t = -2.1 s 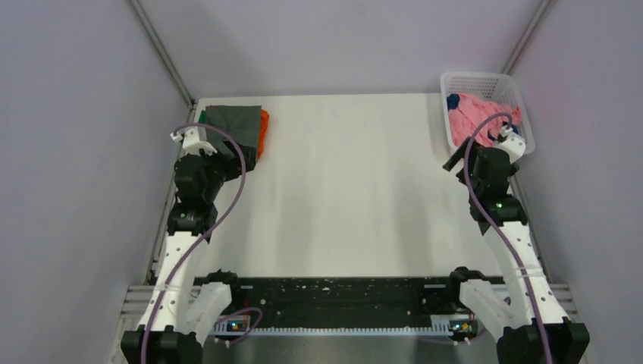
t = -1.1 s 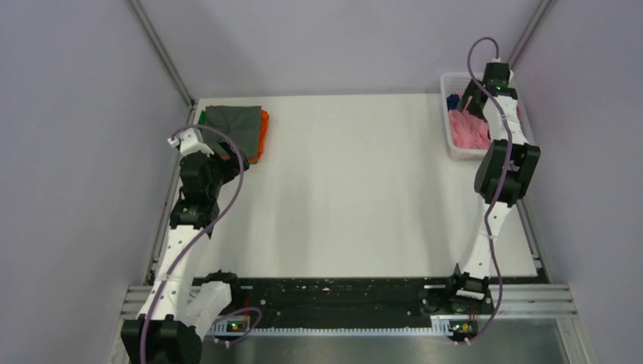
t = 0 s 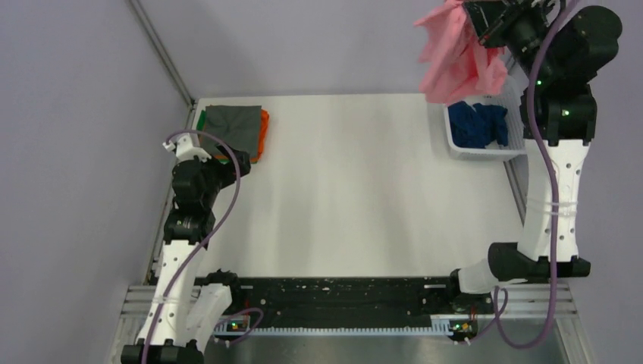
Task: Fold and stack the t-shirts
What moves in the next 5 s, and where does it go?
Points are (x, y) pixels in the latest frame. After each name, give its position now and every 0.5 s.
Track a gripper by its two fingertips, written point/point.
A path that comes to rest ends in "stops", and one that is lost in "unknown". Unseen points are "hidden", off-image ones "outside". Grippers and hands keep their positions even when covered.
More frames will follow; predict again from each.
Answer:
pink t-shirt: (461, 55) (358, 143) (347, 196) (358, 200) (358, 200) (358, 200) (359, 200) (359, 201) (358, 184) (369, 160) (382, 185)
robot's left gripper: (224, 164)/(247, 152) (220, 174)/(243, 159) (242, 194)/(263, 179) (277, 234)/(296, 224) (305, 236)/(307, 235) (305, 228)/(305, 228) (302, 210)/(302, 210) (301, 212)/(301, 212) (290, 196)/(290, 196) (207, 159)/(207, 159) (214, 159)/(214, 159)
robot's right gripper: (467, 1)/(468, 1) (346, 93)/(346, 93) (392, 175)/(419, 181) (375, 173)/(402, 169) (369, 177)/(395, 170) (365, 159)/(376, 156) (378, 147)/(378, 147) (361, 166)/(377, 160) (390, 138)/(391, 138) (502, 83)/(502, 83) (505, 77)/(505, 77)

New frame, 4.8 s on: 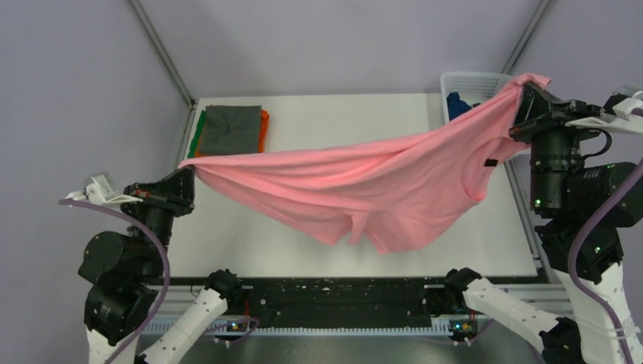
pink t-shirt: (392, 179) (361, 197) (356, 198) (357, 196) (357, 196) (366, 187) (391, 162) (396, 190) (351, 223) (345, 219) (346, 209)
robot's left gripper: (191, 162)/(191, 162) (253, 194)/(253, 194) (262, 196)/(262, 196) (264, 203)/(264, 203) (261, 206)/(261, 206) (259, 190)/(259, 190) (204, 140)/(204, 140) (173, 153)/(173, 153) (235, 146)/(235, 146) (260, 159)/(260, 159) (272, 137)/(272, 137)
robot's right gripper: (529, 81)/(529, 81) (404, 106)/(405, 106) (382, 142)/(412, 142) (388, 241)/(417, 243) (395, 239)/(402, 240) (394, 203)/(395, 203) (475, 111)/(475, 111) (544, 104)/(544, 104) (449, 116)/(449, 116) (420, 135)/(420, 135) (414, 128)/(415, 128)

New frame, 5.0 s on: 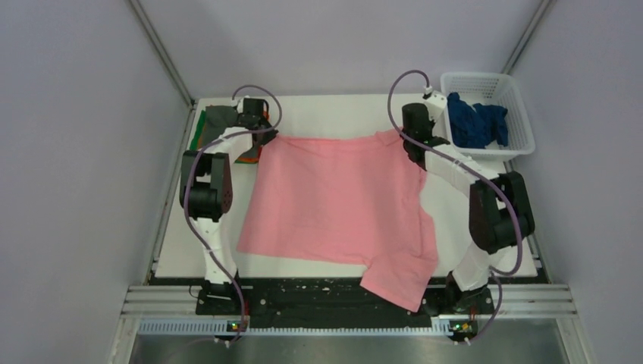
pink t-shirt: (346, 208) (346, 206) (346, 206) (346, 206) (348, 204) (350, 203) (350, 203) (353, 197) (357, 191) stops
robot's left gripper: (272, 137)/(273, 136) (275, 129)/(293, 115) (291, 172)/(311, 160) (289, 177)/(309, 165) (285, 176)/(306, 164) (282, 178)/(304, 167) (285, 164)/(307, 153) (290, 154)/(312, 144) (286, 153)/(308, 142) (247, 217)/(271, 201) (242, 243)/(254, 233)
robot's right gripper: (414, 127)/(415, 128) (396, 113)/(421, 123) (393, 155)/(418, 164) (394, 165)/(418, 175) (407, 158)/(430, 170) (408, 156)/(433, 167) (395, 141)/(419, 149) (393, 125)/(416, 132) (395, 119)/(418, 125) (411, 166)/(439, 175) (412, 179)/(438, 189)

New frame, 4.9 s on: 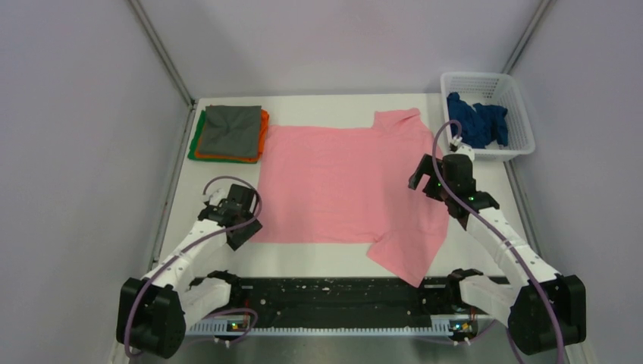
pink t-shirt: (358, 190) (358, 190) (358, 190) (358, 190) (358, 189) (358, 187) (355, 178) (354, 170) stops
robot's left gripper: (241, 242)/(255, 231) (248, 243)/(255, 237) (253, 235)/(253, 235) (254, 234)/(254, 234) (254, 233)/(254, 233) (254, 232)/(254, 232) (258, 209)/(258, 209) (254, 195)/(254, 195) (256, 184)/(256, 184) (250, 186)/(268, 171) (260, 186)/(280, 169)
robot's right gripper: (411, 179)/(438, 189) (413, 179)/(440, 190) (413, 191)/(440, 201) (392, 250)/(420, 250) (403, 281)/(420, 280) (412, 268)/(412, 268) (412, 215)/(412, 215) (415, 185)/(416, 185) (415, 169)/(415, 169) (400, 157)/(421, 160) (390, 170)/(417, 176)

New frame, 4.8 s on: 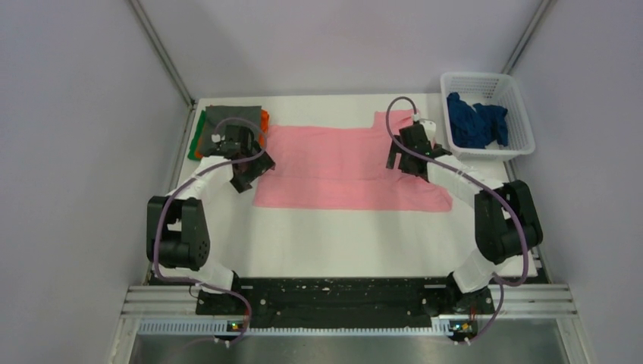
pink t-shirt: (354, 166) (356, 178) (359, 195) (359, 213) (356, 218) stops
robot's left gripper: (251, 186)/(272, 169) (269, 191)/(289, 174) (268, 223)/(287, 206) (265, 253)/(284, 233) (249, 236)/(272, 218) (242, 186)/(262, 175) (249, 179)/(263, 171) (256, 178)/(260, 175) stops
robot's right gripper: (395, 163)/(422, 169) (385, 176)/(411, 180) (391, 210)/(417, 215) (393, 226)/(420, 232) (394, 215)/(422, 223) (395, 193)/(424, 201) (394, 194)/(423, 201) (395, 196)/(423, 202) (397, 190)/(425, 197) (383, 146)/(406, 150) (378, 145)/(397, 148)

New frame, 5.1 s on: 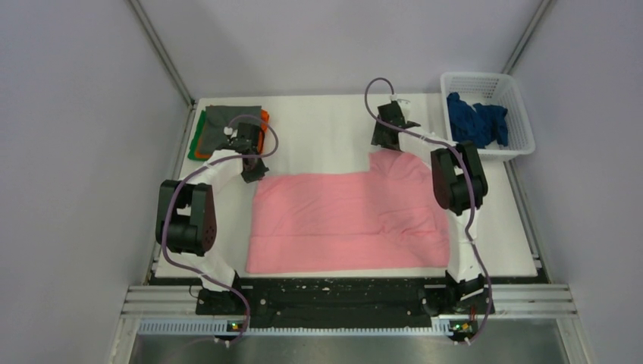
pink t-shirt: (355, 218) (355, 216) (355, 216) (355, 216) (355, 216) (355, 216) (355, 216) (356, 220) (356, 228) (357, 234) (357, 236)
robot's left gripper: (259, 178)/(259, 178) (260, 178)/(260, 178) (260, 178)/(260, 178) (260, 178)/(260, 178) (260, 178)/(260, 178) (260, 178)/(260, 178) (261, 179)/(261, 179) (262, 187)/(262, 187) (258, 204)/(258, 204) (255, 217)/(255, 217) (254, 225)/(254, 225)
robot's right gripper: (379, 143)/(396, 146) (375, 138)/(391, 141) (381, 140)/(398, 142) (384, 141)/(401, 144) (387, 139)/(405, 141) (385, 143)/(401, 146) (394, 143)/(394, 143) (401, 159)/(402, 159) (410, 187)/(410, 187) (432, 209)/(432, 209) (434, 219)/(436, 219)

